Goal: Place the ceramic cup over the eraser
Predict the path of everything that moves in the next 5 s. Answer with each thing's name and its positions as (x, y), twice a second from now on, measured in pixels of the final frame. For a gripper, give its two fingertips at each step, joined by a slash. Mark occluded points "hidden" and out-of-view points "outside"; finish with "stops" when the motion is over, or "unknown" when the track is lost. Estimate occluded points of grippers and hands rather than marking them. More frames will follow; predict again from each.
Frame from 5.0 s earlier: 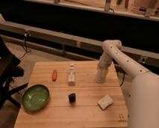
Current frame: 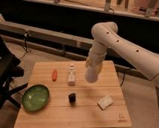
white ceramic cup: (92, 74) (91, 75) (89, 77) (88, 78) (86, 79) (85, 81) (83, 82) (82, 83) (81, 84) (79, 85) (77, 86)
robot's right gripper: (92, 72)/(91, 71) (91, 73)/(90, 72) (89, 74)/(88, 74) (88, 76)/(87, 75) (87, 77)/(86, 76) (86, 78)/(84, 77) (84, 79)/(83, 78) (83, 80)/(82, 79) (82, 81)/(80, 81) (80, 82)/(79, 82) (78, 82)/(77, 82)

